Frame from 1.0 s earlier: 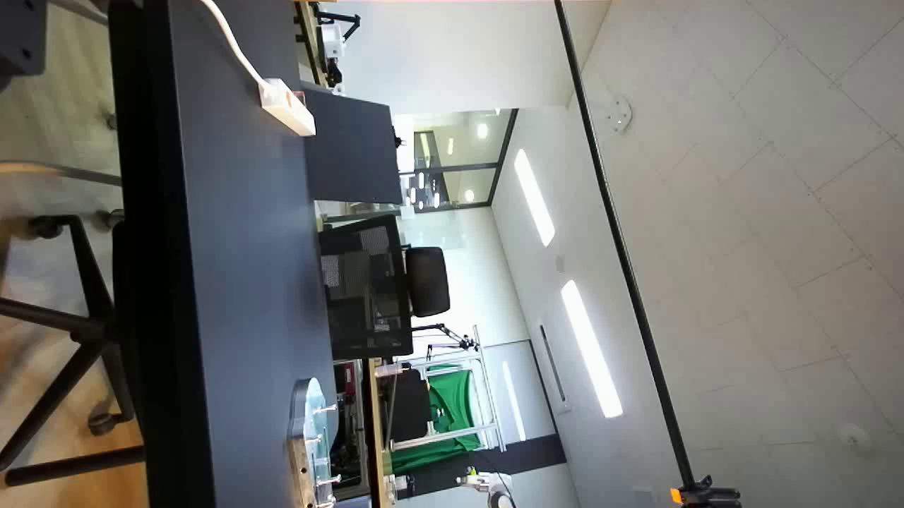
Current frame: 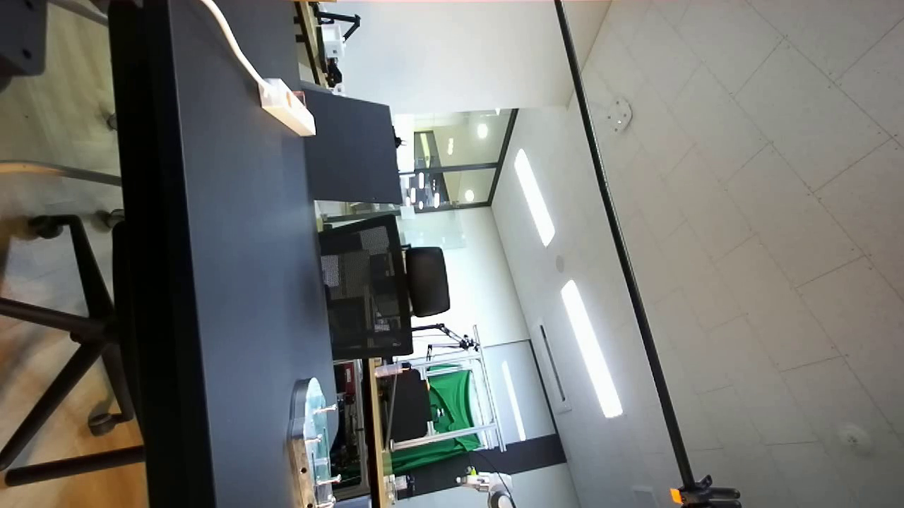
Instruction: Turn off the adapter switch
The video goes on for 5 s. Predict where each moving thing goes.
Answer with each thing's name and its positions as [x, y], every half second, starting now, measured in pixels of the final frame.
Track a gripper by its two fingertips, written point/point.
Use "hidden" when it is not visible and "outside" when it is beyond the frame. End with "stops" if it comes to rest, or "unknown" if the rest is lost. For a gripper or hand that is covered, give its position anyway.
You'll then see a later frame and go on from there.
black robot gripper: outside outside [428, 0]/[429, 32] [407, 35]/[409, 56] [399, 47]/[402, 63] [399, 49]/[400, 61] [378, 57]/[378, 62] [336, 65]/[336, 69] [311, 74]/[311, 78] [294, 88]/[294, 92] [289, 98]/[289, 102]

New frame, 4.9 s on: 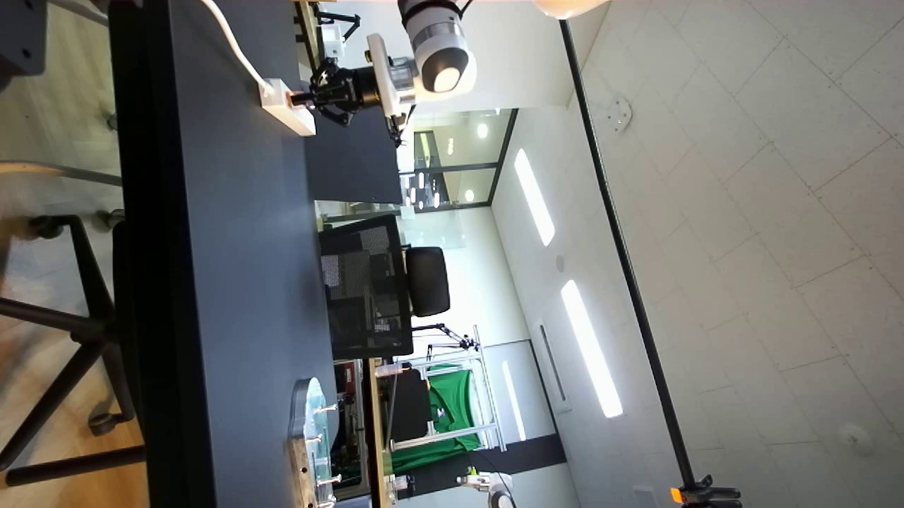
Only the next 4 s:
black robot gripper: [290, 97]/[290, 102] [287, 99]/[287, 103] [285, 98]/[285, 102] [286, 99]/[286, 104] [287, 101]/[287, 105] [287, 98]/[286, 102] [298, 99]/[296, 103] [342, 104]/[341, 110] [393, 87]/[391, 102]

